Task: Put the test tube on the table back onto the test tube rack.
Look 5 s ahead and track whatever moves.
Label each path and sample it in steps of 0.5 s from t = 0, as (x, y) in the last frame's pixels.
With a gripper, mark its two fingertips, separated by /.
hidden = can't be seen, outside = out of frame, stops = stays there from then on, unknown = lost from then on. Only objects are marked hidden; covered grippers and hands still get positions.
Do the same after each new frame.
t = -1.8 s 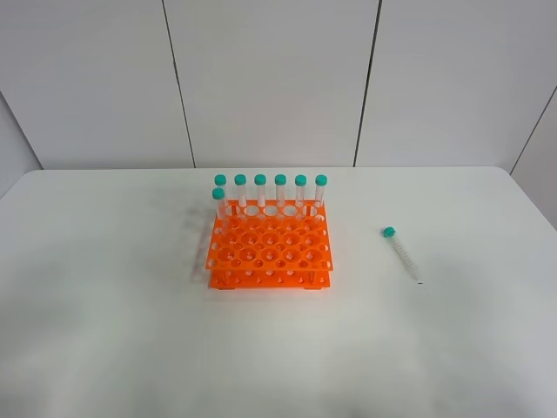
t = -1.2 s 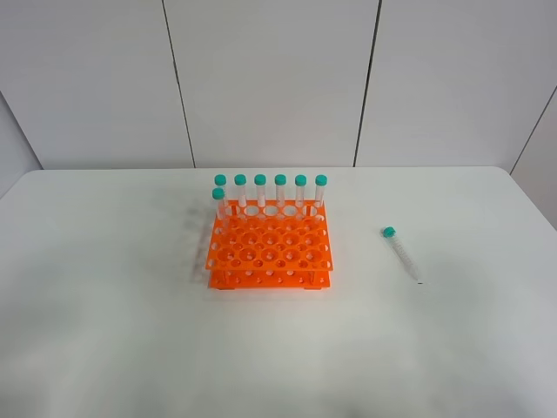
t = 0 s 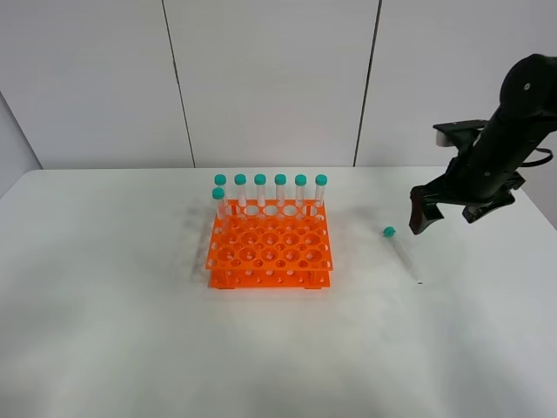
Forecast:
clear test tube with green cap: (402, 253) (402, 253) (402, 253) (402, 253) (403, 251) (416, 233) (444, 204) (381, 213) (319, 223) (299, 236) (292, 231)
right gripper: (415, 233)/(469, 221) (395, 247)/(446, 236) (387, 261)/(436, 253) (385, 268)/(432, 259) (397, 265)/(421, 261) (418, 246)/(430, 244) (445, 224)/(460, 219) (385, 235)/(397, 225) (326, 246)/(334, 232) (303, 257)/(311, 243) (296, 253)/(304, 239)

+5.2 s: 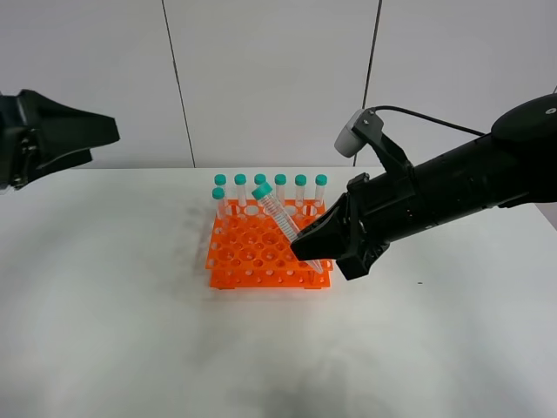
left gripper: (117, 131)/(91, 155) (230, 171)/(202, 190) (284, 176)/(255, 192) (285, 176)/(257, 191) (281, 178)/(261, 188) (279, 179)/(263, 187) (277, 180)/(265, 185) stops
right gripper: (294, 251)/(302, 237) (294, 251)/(302, 237) (293, 252)/(300, 237) (288, 244)/(296, 230) (287, 244)/(297, 229) (283, 247)/(301, 220) (278, 250)/(305, 212) (304, 218)/(340, 169) (381, 191)/(435, 159) (445, 189)/(512, 176) (465, 199)/(536, 188)

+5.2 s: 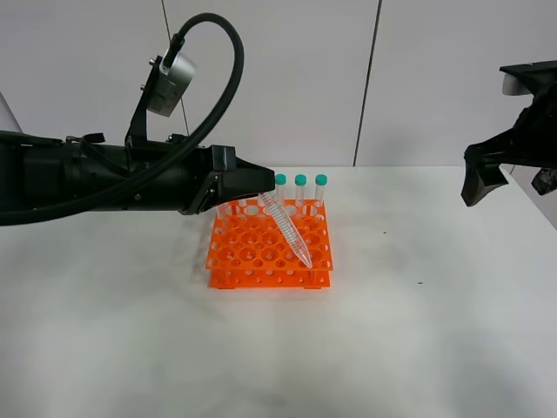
clear test tube with green cap: (282, 222) (282, 222) (282, 222) (281, 215) (273, 189) (240, 164) (215, 139) (242, 156) (256, 176) (243, 183) (242, 195)
left gripper: (273, 180)/(264, 185) (273, 180)/(264, 185) (273, 180)/(264, 185) (271, 171)/(261, 176) (257, 140)/(248, 146) (229, 120)/(219, 123) (220, 113)/(205, 108) (251, 133)/(237, 127) (269, 153)/(256, 148) (256, 160)/(243, 155) (255, 172)/(242, 167)
right gripper: (467, 205)/(540, 192) (505, 274)/(555, 260) (554, 345)/(555, 331) outside outside outside outside outside outside outside outside

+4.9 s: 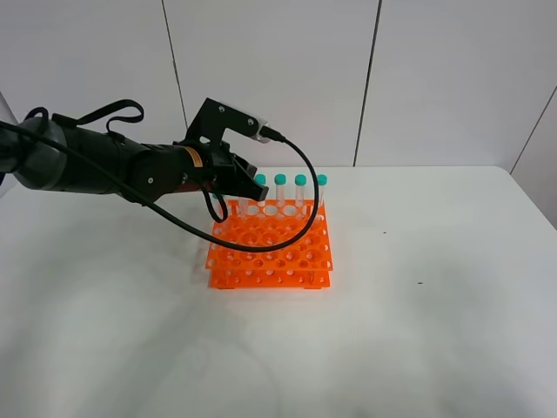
clear test tube with green cap: (242, 194) (239, 193) (238, 195) (239, 200) (240, 211) (241, 218) stops
left gripper: (255, 172)/(242, 166) (250, 170)/(237, 165) (248, 170)/(234, 166) (249, 174)/(235, 171) (250, 186)/(236, 183) (250, 194)/(237, 190) (254, 193)/(235, 186) (250, 180)/(224, 170) (232, 149)/(197, 137) (193, 176)/(152, 165) (111, 208)/(66, 204)

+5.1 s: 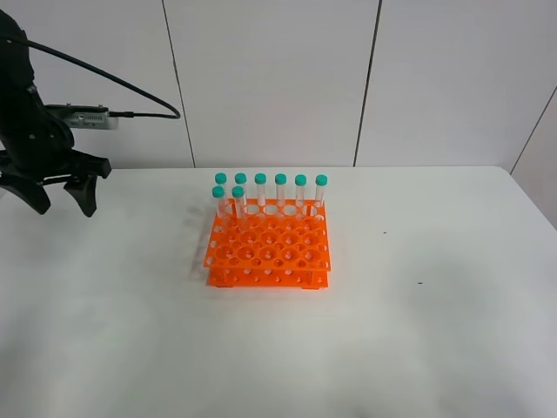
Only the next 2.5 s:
left gripper: (90, 215)/(44, 212) (62, 251)/(8, 250) outside outside outside outside

